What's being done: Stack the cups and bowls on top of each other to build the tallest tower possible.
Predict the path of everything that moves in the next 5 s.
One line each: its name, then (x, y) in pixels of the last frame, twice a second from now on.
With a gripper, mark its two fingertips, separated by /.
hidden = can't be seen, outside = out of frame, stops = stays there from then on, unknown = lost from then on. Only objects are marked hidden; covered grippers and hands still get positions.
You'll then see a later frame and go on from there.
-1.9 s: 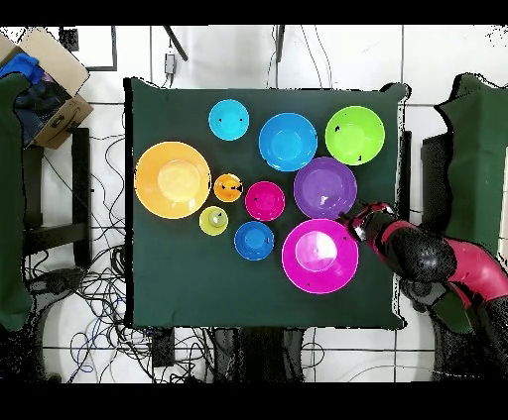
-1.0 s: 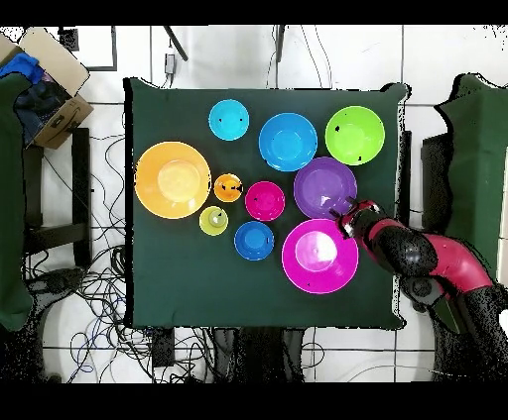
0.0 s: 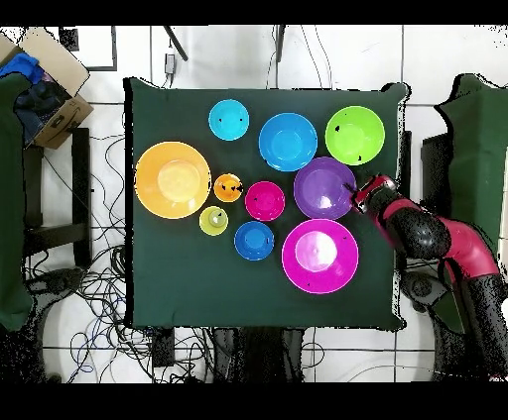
lime green bowl: (355, 135) (355, 135) (341, 131) (340, 130) (352, 133) (366, 134) (378, 137) (388, 143) (401, 154) (393, 166) (405, 176)
purple bowl: (325, 188) (325, 188) (318, 186) (316, 185) (321, 185) (334, 187) (347, 189) (349, 189) (348, 186) (337, 191) (337, 191)
gripper: (348, 181)/(360, 171) (351, 172)/(362, 161) (317, 166)/(325, 155) (312, 162)/(320, 151) (337, 167)/(346, 156) (354, 169)/(364, 159) (368, 173)/(379, 163) (375, 166)/(375, 166) (377, 170)/(377, 170) (369, 181)/(369, 181) (381, 191)/(381, 191)

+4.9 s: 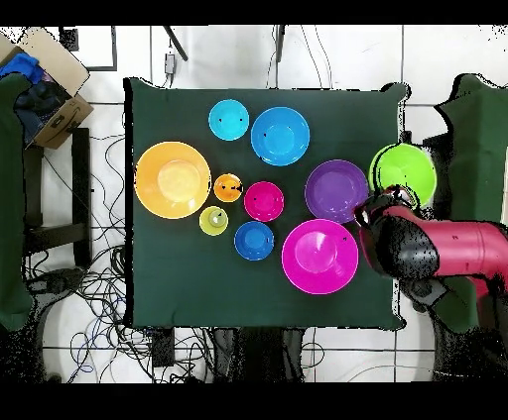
lime green bowl: (403, 176) (414, 178) (394, 199) (373, 227) (363, 238) (358, 245) (353, 251) (349, 256) (341, 257) (330, 256) (321, 259)
gripper: (378, 191)/(378, 191) (391, 190)/(391, 190) (366, 219)/(366, 219) (349, 244)/(349, 244) (342, 254)/(342, 254) (337, 263)/(337, 263) (333, 271)/(333, 271) (327, 276)/(327, 276) (324, 277)/(324, 277) (312, 276)/(312, 276) (305, 280)/(305, 280)

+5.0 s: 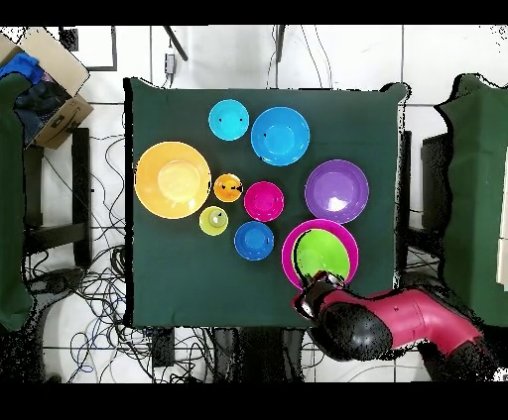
lime green bowl: (321, 258) (318, 262) (325, 257) (323, 252) (323, 250) (319, 256) (317, 258) (317, 258) (307, 241) (303, 233) (310, 228)
purple bowl: (337, 191) (337, 191) (337, 191) (337, 191) (337, 191) (337, 191) (337, 191) (337, 191) (339, 188) (341, 185) (346, 181)
large magenta bowl: (320, 257) (320, 257) (320, 257) (321, 256) (321, 255) (321, 255) (321, 255) (321, 255) (310, 243) (305, 237) (307, 232)
gripper: (305, 279)/(305, 279) (303, 284)/(303, 284) (309, 277)/(309, 277) (306, 272)/(306, 272) (306, 272)/(306, 272) (301, 278)/(310, 265) (301, 274)/(310, 262) (292, 254)/(301, 242) (291, 231)/(297, 219) (292, 224)/(297, 212) (315, 220)/(325, 210)

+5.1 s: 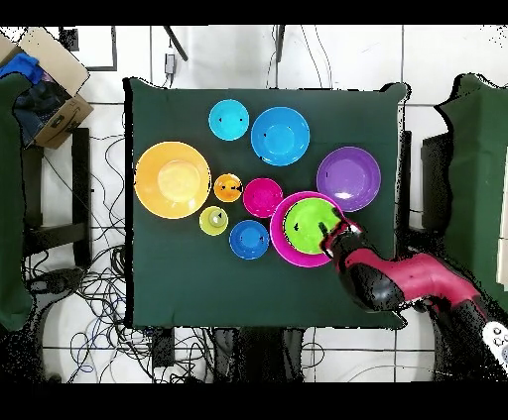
gripper: (323, 223)/(333, 212) (357, 240)/(368, 228) (370, 237)/(381, 223) (368, 230)/(378, 216) (358, 228)/(366, 214) (361, 223)/(367, 208) (369, 211)/(372, 196) (362, 206)/(366, 191) (349, 197)/(354, 183) (350, 193)/(353, 180) (356, 188)/(357, 175)

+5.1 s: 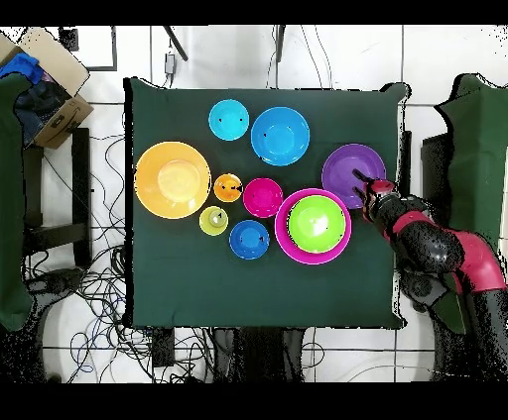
gripper: (356, 187)/(357, 174) (350, 186)/(351, 173) (341, 179)/(344, 167) (341, 177)/(343, 166) (349, 173)/(348, 161) (342, 187)/(335, 175) (330, 193)/(325, 178) (356, 186)/(353, 171) (369, 191)/(368, 175) (367, 192)/(366, 176) (361, 190)/(360, 175)

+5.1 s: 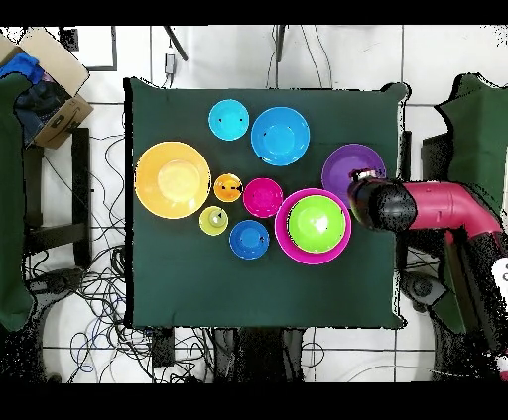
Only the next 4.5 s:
gripper: (359, 192)/(357, 177) (353, 194)/(350, 180) (354, 197)/(351, 182) (367, 193)/(365, 178) (391, 194)/(389, 179) (398, 203)/(397, 187) (390, 222)/(391, 207) (372, 265)/(372, 251) (357, 274)/(356, 260) (346, 263)/(345, 249)

